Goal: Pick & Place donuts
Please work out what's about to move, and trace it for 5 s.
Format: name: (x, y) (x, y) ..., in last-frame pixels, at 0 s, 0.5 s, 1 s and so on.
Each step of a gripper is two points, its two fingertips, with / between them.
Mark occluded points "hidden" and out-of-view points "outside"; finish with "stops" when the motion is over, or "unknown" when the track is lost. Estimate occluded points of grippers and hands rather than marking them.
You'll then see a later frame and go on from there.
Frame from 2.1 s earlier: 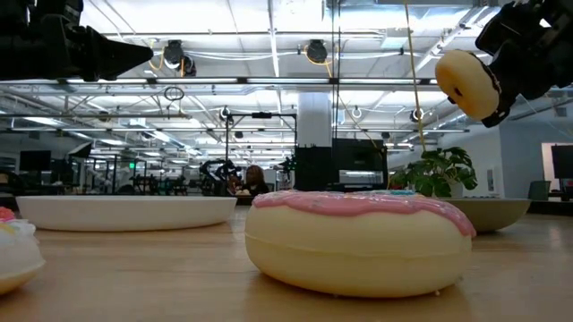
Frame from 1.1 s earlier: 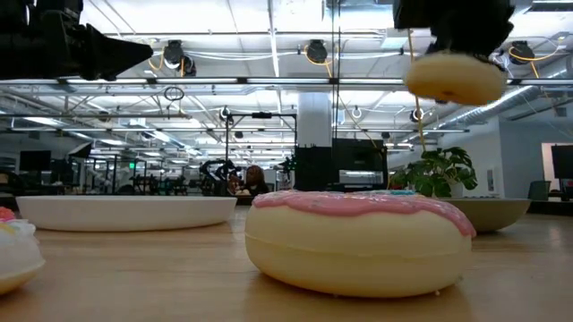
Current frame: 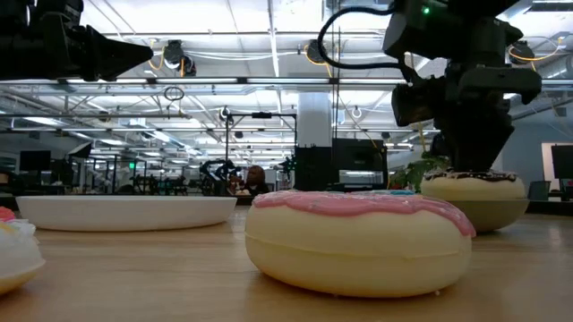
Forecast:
chocolate-drizzled donut: (473, 188) (465, 189) (460, 187) (463, 189) (455, 204) (451, 205) stops
beige plate: (423, 215) (424, 215) (425, 215) (426, 215) (416, 215) (409, 215) stops
blue-frosted donut: (383, 202) (380, 202) (377, 202) (375, 201) (364, 202) (358, 203) stops
robot's left gripper: (152, 51)/(151, 50) (152, 51)/(151, 50) (152, 49)/(151, 48) (152, 48)/(151, 46) (152, 48)/(151, 47) (152, 48)/(151, 47) (152, 48)/(151, 47) (153, 52)/(152, 51) (154, 60)/(153, 59) (154, 60)/(154, 59) (155, 65)/(154, 65)
robot's right gripper: (444, 192)/(444, 193) (436, 192)/(436, 193) (431, 189)/(431, 190) (439, 197)/(439, 197) (430, 214)/(430, 216) (419, 192)/(419, 199) (420, 161)/(419, 172) (385, 26)/(378, 42) (416, 43)/(416, 43) (439, 45)/(439, 45) (445, 22)/(445, 22)

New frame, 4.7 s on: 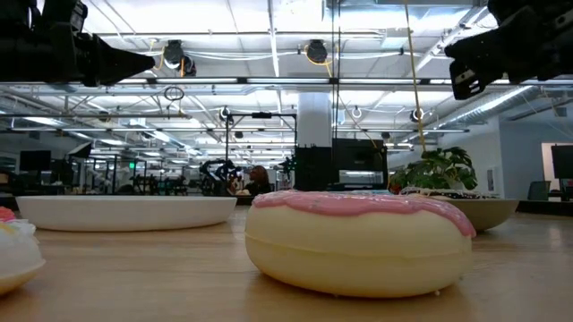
robot's right gripper: (438, 38)/(438, 39) (447, 36)/(447, 36) (453, 46)/(453, 46) (445, 56)/(445, 56) (446, 79)/(446, 79) (446, 78)/(446, 78) (420, 56)/(420, 56) (298, 29)/(298, 29) (224, 58)/(224, 59) (231, 46)/(232, 74) (256, 59)/(258, 101)

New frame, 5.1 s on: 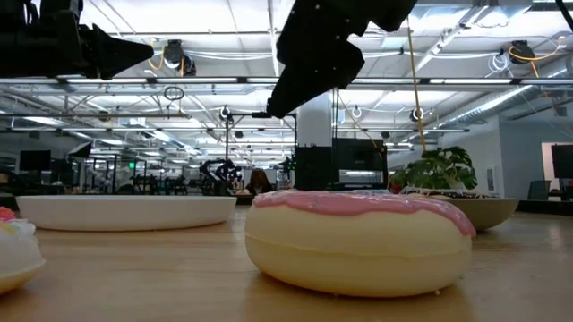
pink-frosted donut: (359, 242) (358, 241) (384, 246) (385, 243) (376, 160) (371, 28) (407, 90) (402, 164) (404, 183) (401, 184) (390, 180)
robot's right gripper: (258, 57)/(259, 100) (306, 199)/(292, 202) (340, 197)/(306, 203) (322, 244)/(300, 237) (289, 180)/(287, 181) outside/(304, 0) (377, 102)/(377, 103) (365, 181)/(365, 182) (374, 210)/(373, 211) (370, 193)/(367, 202) (371, 150)/(368, 167)

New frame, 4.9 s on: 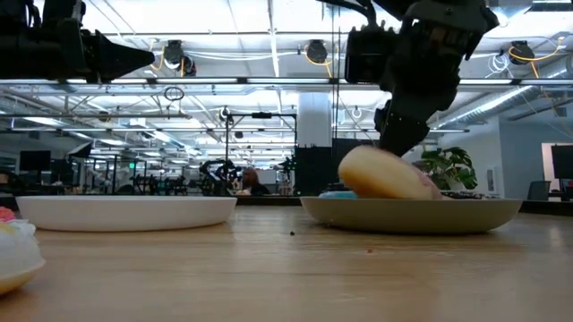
chocolate-drizzled donut: (452, 206) (452, 206) (456, 206) (467, 207) hidden (477, 207) stops
pink-frosted donut: (389, 180) (391, 180) (401, 180) (443, 180) (469, 181) stops
beige plate: (412, 215) (412, 215) (416, 215) (434, 215) (441, 215) stops
blue-frosted donut: (356, 203) (356, 203) (359, 203) (370, 203) (378, 203) stops
robot's left gripper: (154, 56)/(154, 55) (154, 56)/(154, 55) (154, 56)/(154, 55) (154, 56)/(154, 55) (154, 57)/(154, 56) (154, 57)/(154, 56) (152, 55)/(153, 54) (154, 60)/(154, 58) (155, 82)/(154, 79) (154, 73)/(153, 69) (124, 75)/(122, 70)
robot's right gripper: (364, 142)/(361, 161) (337, 131)/(334, 146) (314, 119)/(314, 119) (335, 189)/(335, 189) (325, 116)/(325, 116) (393, 1)/(393, 1) (440, 25)/(440, 25) (447, 25)/(447, 25) (452, 7)/(452, 7) (457, 9)/(457, 9) (453, 26)/(453, 26)

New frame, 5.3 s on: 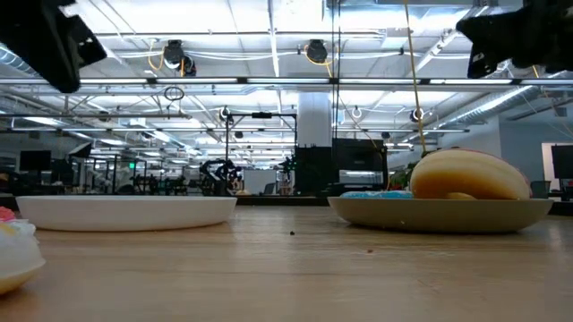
small brown-topped donut: hidden hidden hidden hidden hidden hidden hidden (135, 144) (138, 169) (142, 199) (143, 200)
robot's left gripper: (81, 85)/(75, 79) (52, 60)/(43, 54) outside outside outside outside outside (92, 119)/(91, 119) (146, 178)/(145, 178) (139, 202)/(139, 202) (157, 194)/(152, 196)
robot's right gripper: (455, 14)/(455, 14) (470, 18)/(470, 18) (480, 4)/(480, 4) stops

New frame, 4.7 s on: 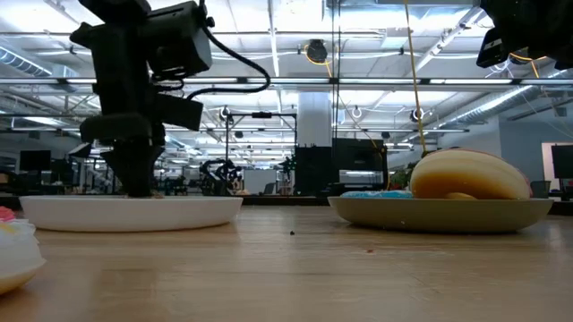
small brown-topped donut: (143, 205) (142, 197) (149, 183) (153, 184) (158, 185) (166, 188) (167, 202) (165, 209) stops
robot's left gripper: (148, 201)/(146, 202) (154, 192)/(147, 196) (161, 176)/(153, 179) (142, 191)/(135, 192) (161, 177)/(156, 179) (143, 186)/(140, 187) (152, 182)/(147, 185) (128, 139)/(113, 123) outside (28, 34)/(23, 31) outside

